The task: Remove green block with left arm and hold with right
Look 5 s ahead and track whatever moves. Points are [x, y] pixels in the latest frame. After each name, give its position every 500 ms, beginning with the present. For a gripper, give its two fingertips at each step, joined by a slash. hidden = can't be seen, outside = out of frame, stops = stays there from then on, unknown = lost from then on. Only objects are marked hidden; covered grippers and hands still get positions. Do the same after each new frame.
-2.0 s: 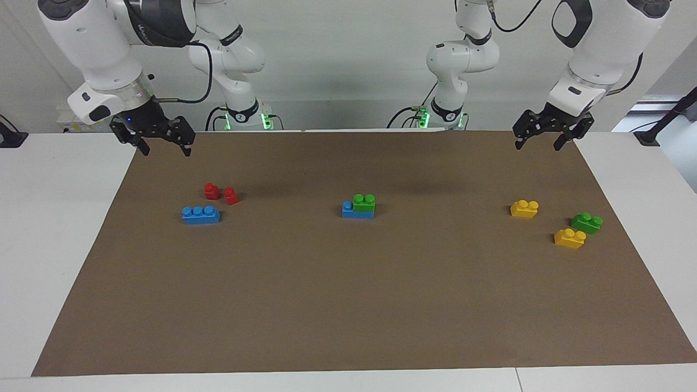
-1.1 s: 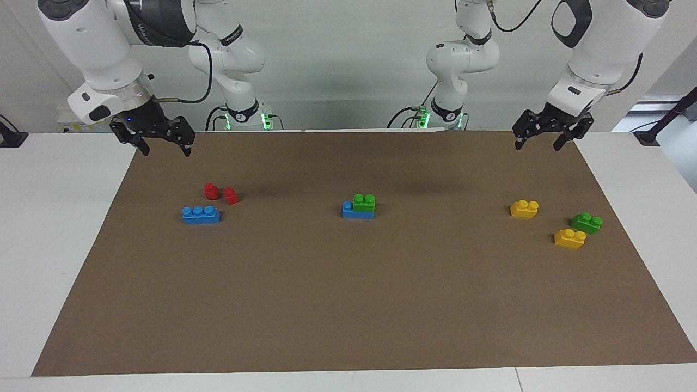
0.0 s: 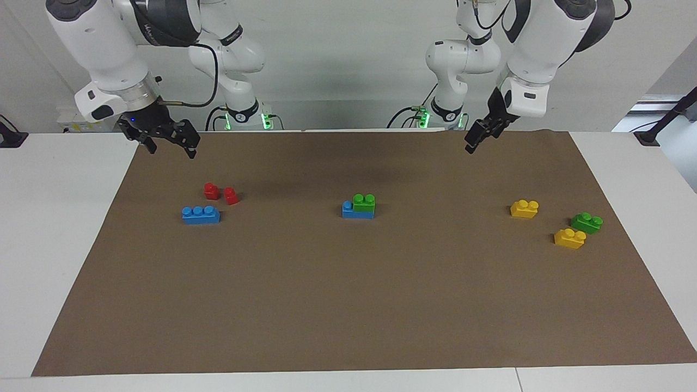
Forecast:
robot's left gripper: [472, 151]/[495, 137] [434, 161]/[444, 140] [396, 176]/[399, 153] [382, 195]/[380, 171] [380, 204]/[377, 180] [374, 214]/[370, 190] [374, 219]/[369, 195] stops
robot's right gripper: [157, 151]/[193, 156] [226, 152]/[251, 166] [261, 156]/[281, 173] [282, 162]/[299, 180] [304, 167]/[315, 189] [320, 178]/[323, 202] [331, 184]/[331, 209] [338, 192]/[335, 217] [342, 196]/[340, 221] [347, 199]/[345, 223] [350, 203]/[348, 222]

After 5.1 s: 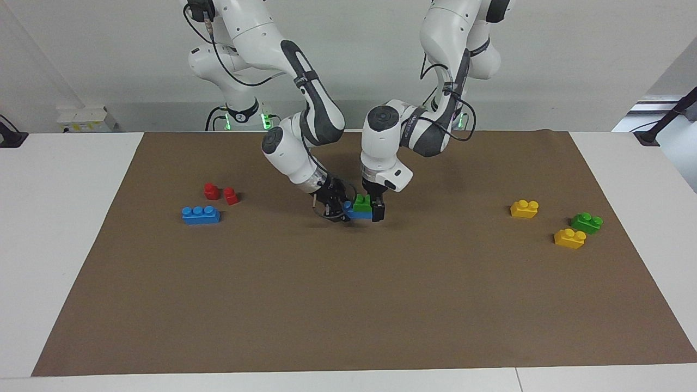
green block: [364, 204] [364, 206] [363, 207] [363, 206] [366, 203] [386, 202] [433, 213] [484, 223] [508, 235] [525, 244] [524, 248]
long blue block: [357, 211] [358, 213] [358, 214] [358, 216] [358, 216] [358, 216] [352, 218] [319, 225] [273, 226] [236, 228] [223, 228]
robot's left gripper: [376, 222]/[371, 199] [376, 222]/[371, 199] [374, 219]/[371, 207] [373, 218]/[371, 209] [381, 211]/[378, 202] [401, 213]/[398, 204] [451, 227]/[449, 217] [504, 234]/[502, 225] [531, 246]/[531, 237] [538, 258]/[538, 249] [535, 261]/[537, 253]
robot's right gripper: [350, 205]/[348, 221] [349, 210]/[348, 219] [349, 210]/[348, 219] [348, 211]/[348, 220] [349, 211]/[348, 220] [348, 211]/[348, 220] [346, 213]/[345, 222] [306, 225]/[305, 234] [256, 229]/[256, 238] [224, 227]/[223, 237] [214, 226]/[214, 236]

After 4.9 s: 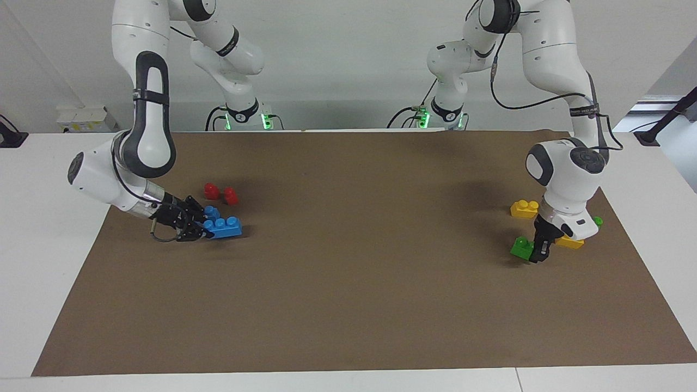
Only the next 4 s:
robot's left gripper: [535, 261]/[537, 253] [535, 263]/[537, 252] [539, 268]/[541, 246] [545, 255]/[552, 233] [540, 231]/[558, 212] [534, 199]/[563, 188] [521, 170]/[555, 163] [506, 149]/[539, 146] [502, 147]/[536, 144]
robot's right gripper: [214, 226]/[213, 236] [218, 228]/[218, 237] [227, 232]/[226, 241] [225, 229]/[225, 245] [207, 213]/[213, 236] [171, 193]/[194, 205] [152, 160]/[186, 164] [155, 151]/[191, 153] [144, 150]/[181, 153]

